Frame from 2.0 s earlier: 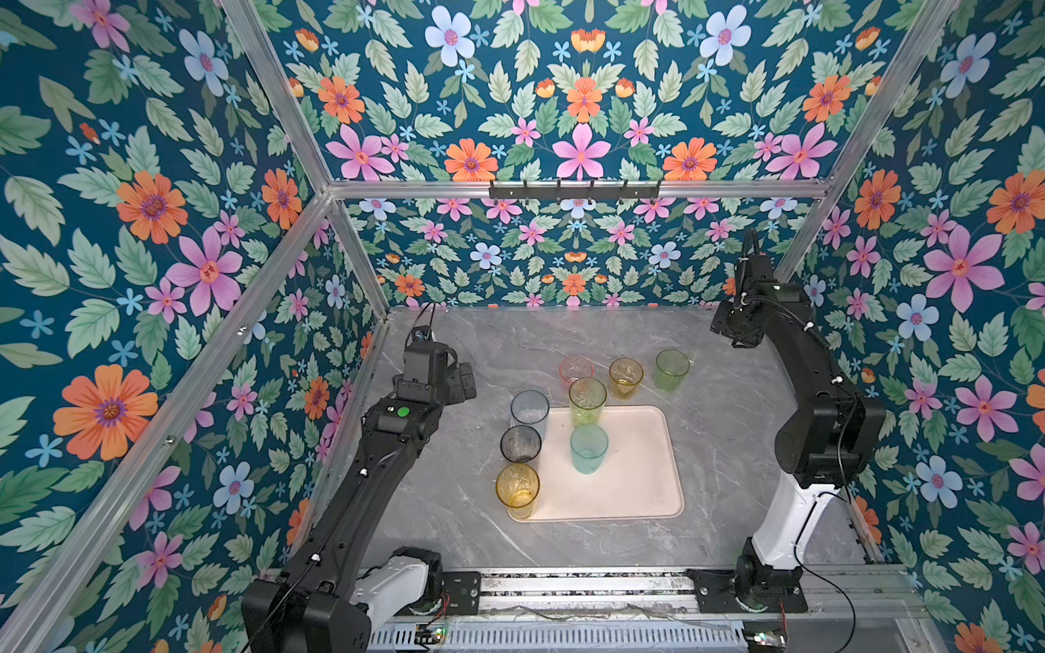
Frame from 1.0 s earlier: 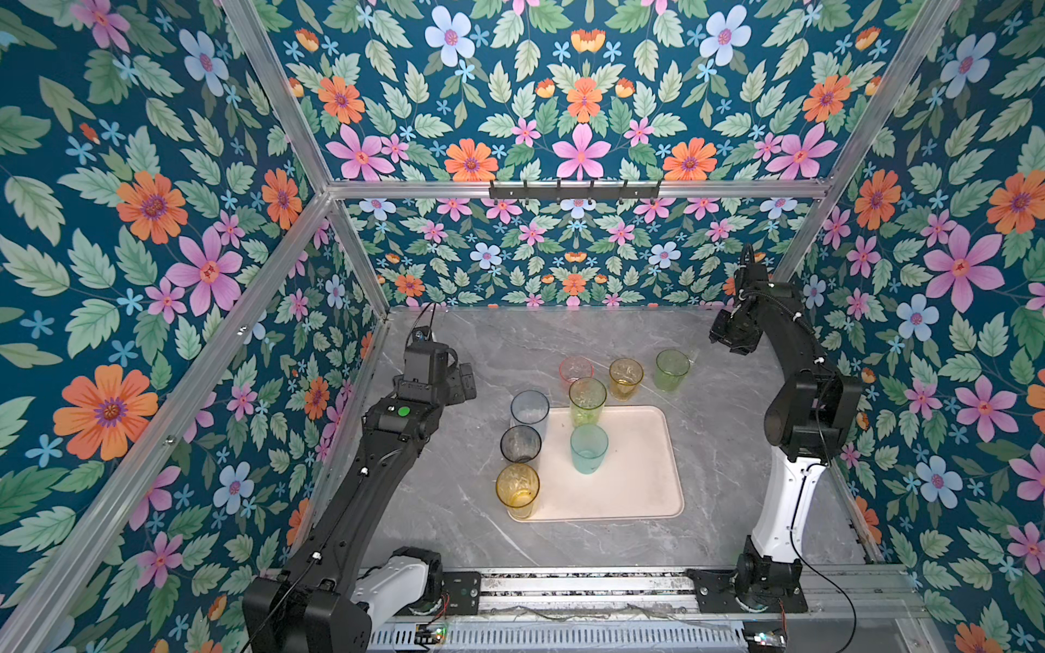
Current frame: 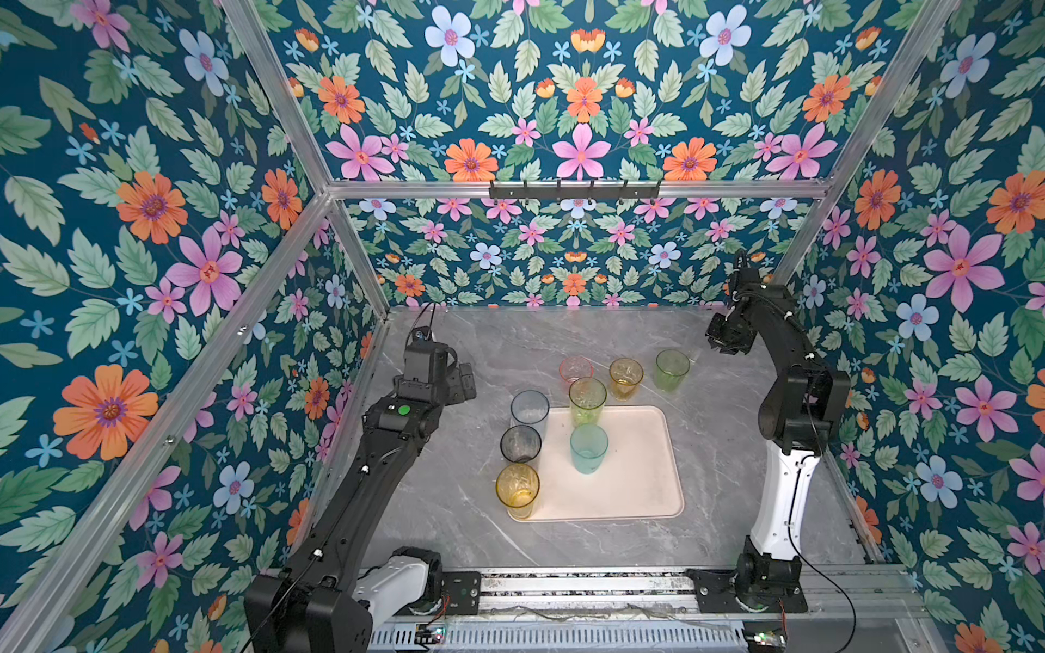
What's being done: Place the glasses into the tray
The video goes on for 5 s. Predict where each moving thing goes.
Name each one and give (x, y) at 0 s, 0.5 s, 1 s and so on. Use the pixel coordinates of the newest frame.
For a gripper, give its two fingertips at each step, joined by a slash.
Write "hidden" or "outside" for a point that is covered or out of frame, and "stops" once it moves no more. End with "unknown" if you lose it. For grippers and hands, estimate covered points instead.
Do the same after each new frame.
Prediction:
clear glass: (700, 348) (702, 346) (712, 338) (697, 344) (666, 377) (640, 417) (629, 446) (621, 469) (605, 479) (594, 484) (591, 482)
right gripper: (710, 341)/(717, 344) (712, 339)/(719, 343) (723, 330)/(730, 333) (713, 336)/(719, 340) (679, 371)/(685, 373) (649, 413)/(655, 414) (638, 442)/(644, 443) (629, 464)/(635, 466) (613, 475)/(620, 477) (602, 482)/(608, 484) (598, 483)/(605, 485)

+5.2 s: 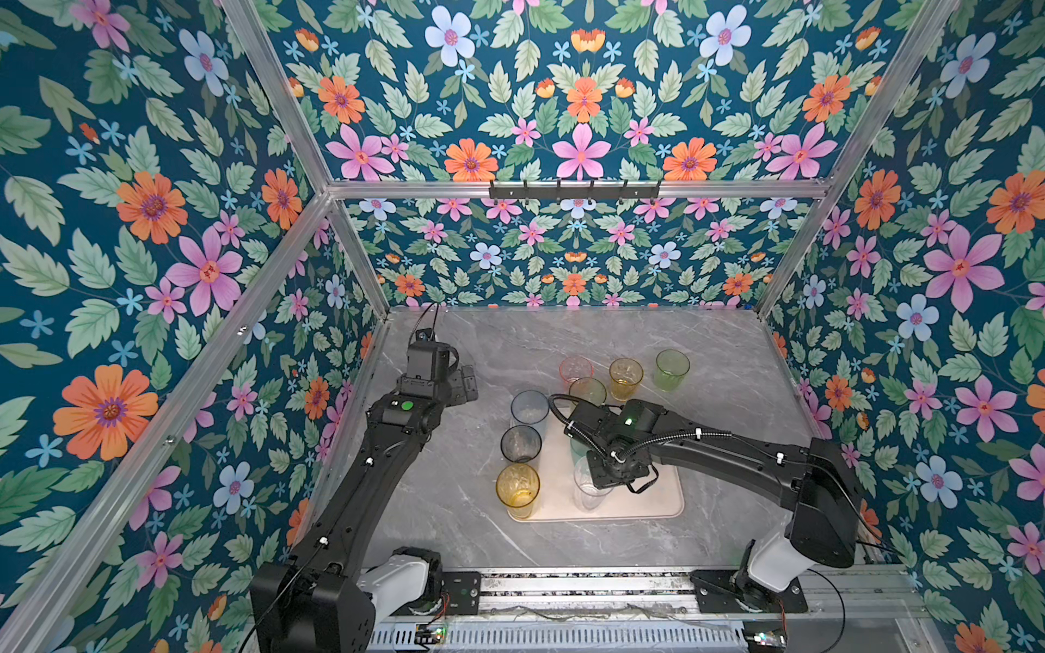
right gripper: (598, 483)/(604, 485) (594, 481)/(607, 483) (593, 477)/(608, 479) (594, 464)/(610, 466) (607, 425)/(623, 425) (618, 379)/(633, 379) (608, 356)/(623, 356) (596, 352)/(611, 352) (589, 354)/(603, 354) (586, 358)/(600, 358) (584, 361)/(598, 361)

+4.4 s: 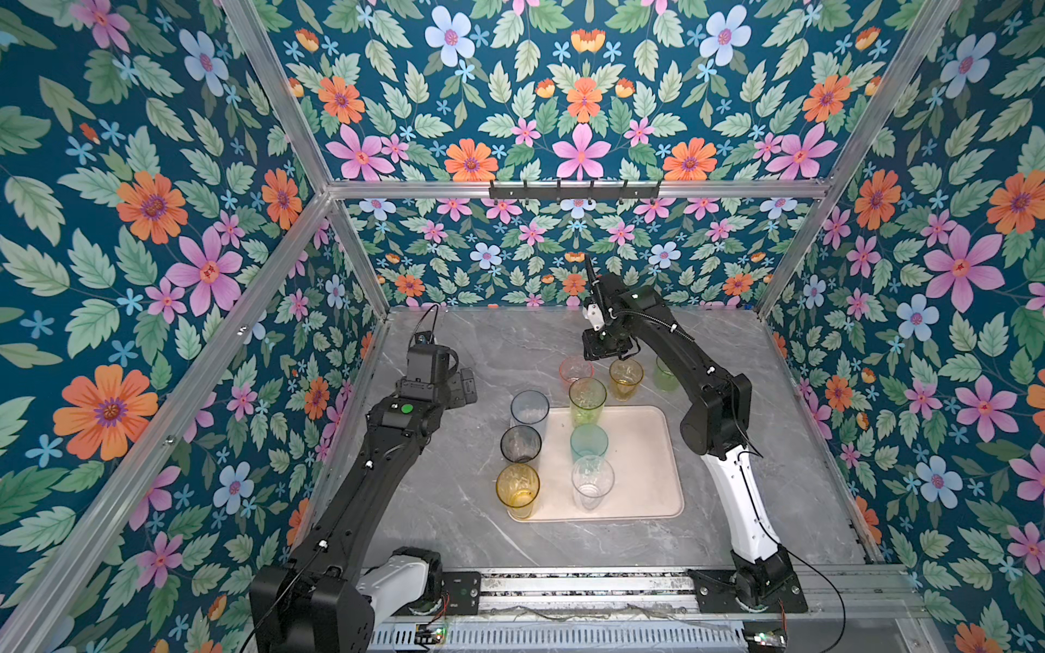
pink glass: (575, 375) (575, 375) (575, 375) (575, 375) (575, 375) (575, 372) (579, 360) (588, 345) (606, 340) (624, 349) (638, 372)
right gripper: (586, 358)/(601, 358) (584, 360)/(599, 360) (582, 363)/(596, 363) (581, 366)/(594, 366) (583, 366)/(589, 366) (584, 364)/(589, 364) (590, 354)/(595, 354) (599, 340)/(604, 340) (619, 336)/(623, 336) (638, 346)/(643, 346) (653, 369)/(658, 369)

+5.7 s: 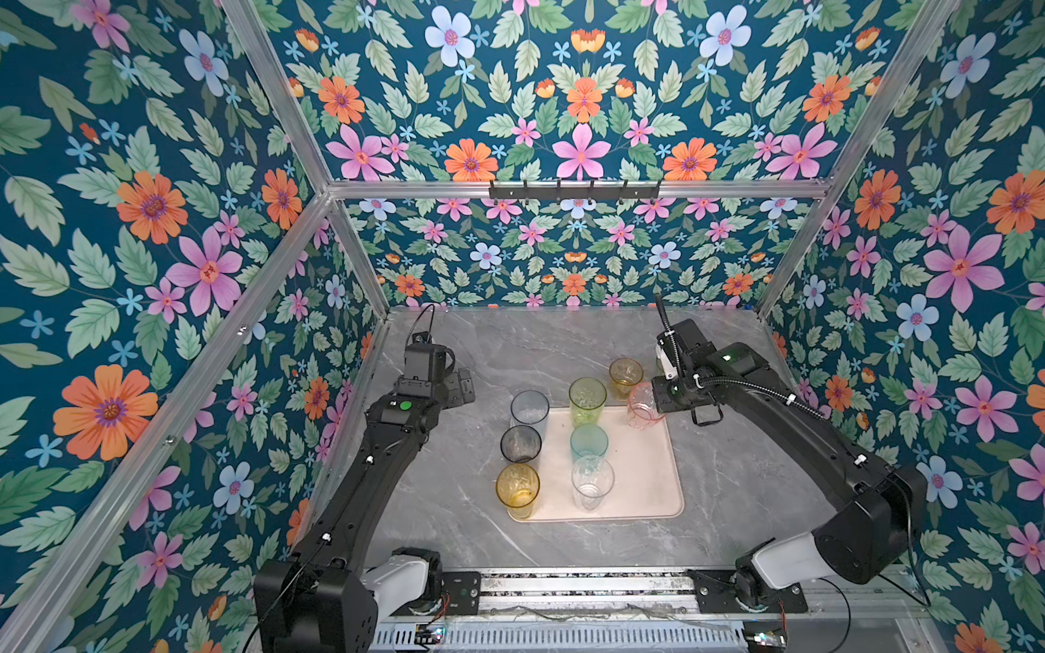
right gripper: (658, 406)/(663, 406) (653, 411)/(658, 411) (648, 415)/(653, 415) (647, 416)/(651, 416) (645, 417)/(651, 417) (641, 416)/(652, 416) (641, 412)/(654, 412) (641, 401)/(656, 401) (642, 386)/(656, 386) (639, 374)/(652, 374) (635, 370)/(648, 370)

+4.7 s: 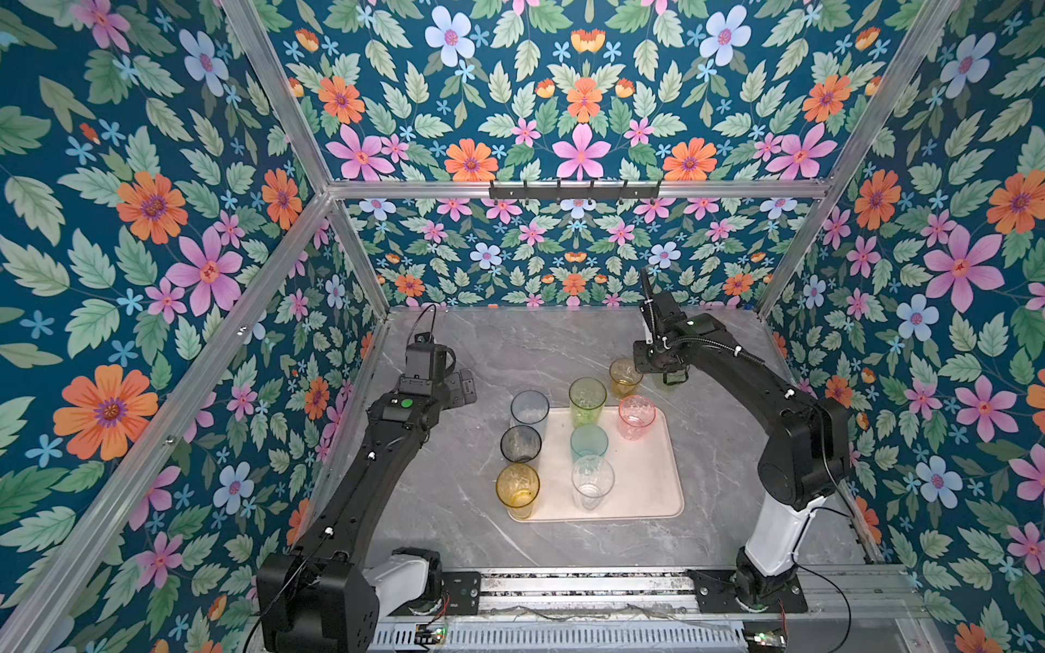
small amber glass: (625, 377) (625, 377) (625, 377) (625, 377) (625, 377) (625, 377) (623, 376) (622, 372) (628, 362) (637, 353) (647, 368)
right gripper: (637, 371)/(650, 371) (635, 370)/(648, 370) (634, 369)/(647, 369) (633, 370)/(646, 370) (632, 371)/(645, 371) (632, 372)/(642, 372) (632, 370)/(638, 370) (632, 367)/(637, 367) (639, 358)/(643, 358) (650, 350)/(654, 350) (663, 365)/(668, 365)

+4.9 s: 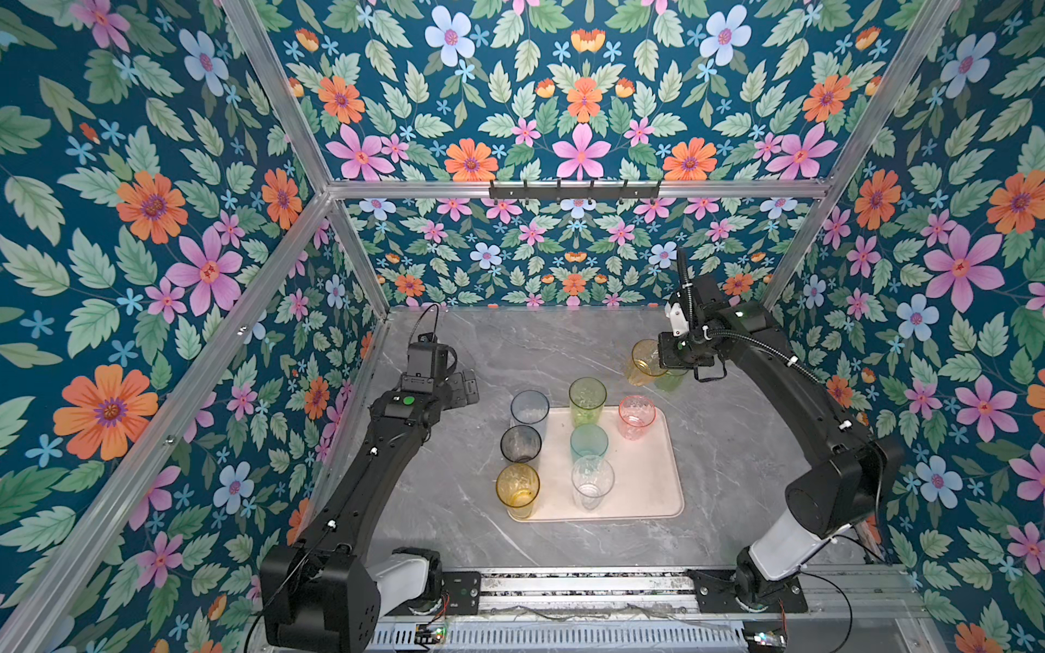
small amber glass: (647, 362) (650, 389) (650, 413) (648, 427) (647, 439) (648, 453) stops
right gripper: (661, 359)/(666, 359) (669, 387)/(674, 387) (671, 413)/(676, 413) (669, 427)/(674, 427) (669, 439)/(674, 439) (669, 453)/(674, 453) (665, 455)/(669, 455) (662, 455)/(667, 455) stops

